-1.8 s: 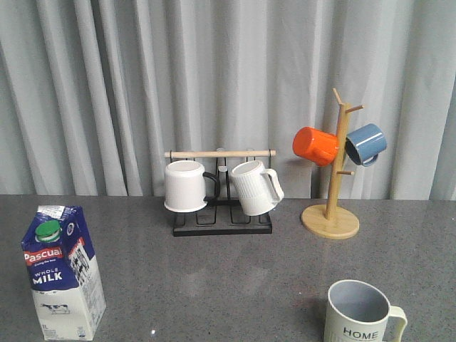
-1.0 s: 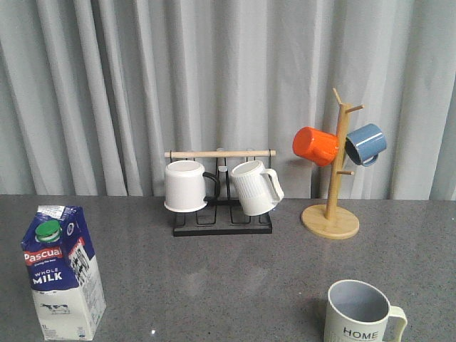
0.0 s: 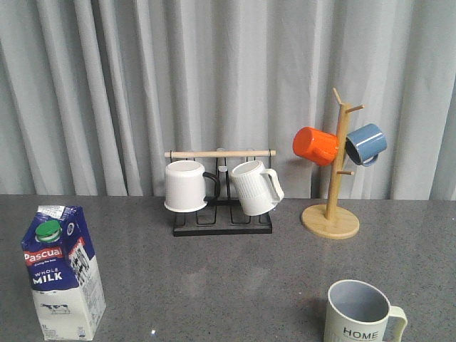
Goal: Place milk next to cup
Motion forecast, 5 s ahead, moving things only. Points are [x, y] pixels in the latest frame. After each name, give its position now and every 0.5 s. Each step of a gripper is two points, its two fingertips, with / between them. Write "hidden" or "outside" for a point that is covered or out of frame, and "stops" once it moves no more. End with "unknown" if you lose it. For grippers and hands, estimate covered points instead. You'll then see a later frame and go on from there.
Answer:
white HOME mug: [360, 319] [360, 319] [360, 319] [360, 319] [357, 313] [353, 305] [319, 295] [240, 282] [227, 298] [221, 304] [217, 307]
robot's right gripper: outside outside outside outside outside [386, 320]/[413, 321] [352, 309]/[353, 309] [262, 277]/[264, 276] [250, 288]/[256, 285] [242, 308]/[257, 301] [276, 321]/[288, 312]

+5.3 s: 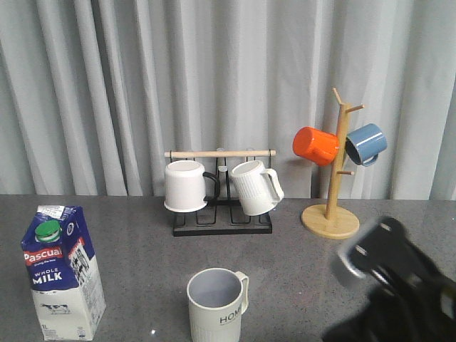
blue and white milk carton: [64, 274] [64, 274] [64, 274] [64, 274] [64, 274] [64, 274] [64, 274] [64, 274] [73, 274] [105, 267] [137, 260]
robot's left gripper: outside outside outside outside/[29, 196] [2, 219]/[48, 221] [15, 203]/[59, 203] [30, 225]/[71, 226] [44, 250]/[79, 250] [53, 250]/[75, 250] [96, 192]/[115, 188] [123, 221]/[143, 218]

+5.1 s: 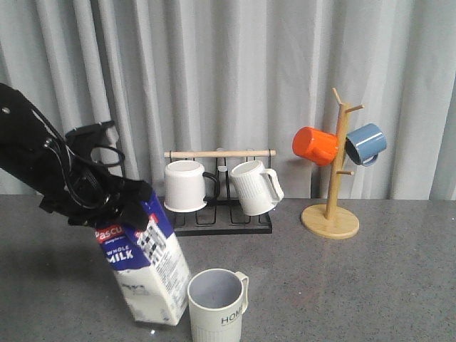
blue and white milk carton: [144, 259] [151, 277] [151, 281] stops
robot's left gripper: [124, 230]/[144, 228] [136, 248]/[155, 249] [137, 249]/[161, 250] [133, 247]/[163, 248] [114, 204]/[146, 205] [38, 148]/[40, 148] outside outside outside outside outside

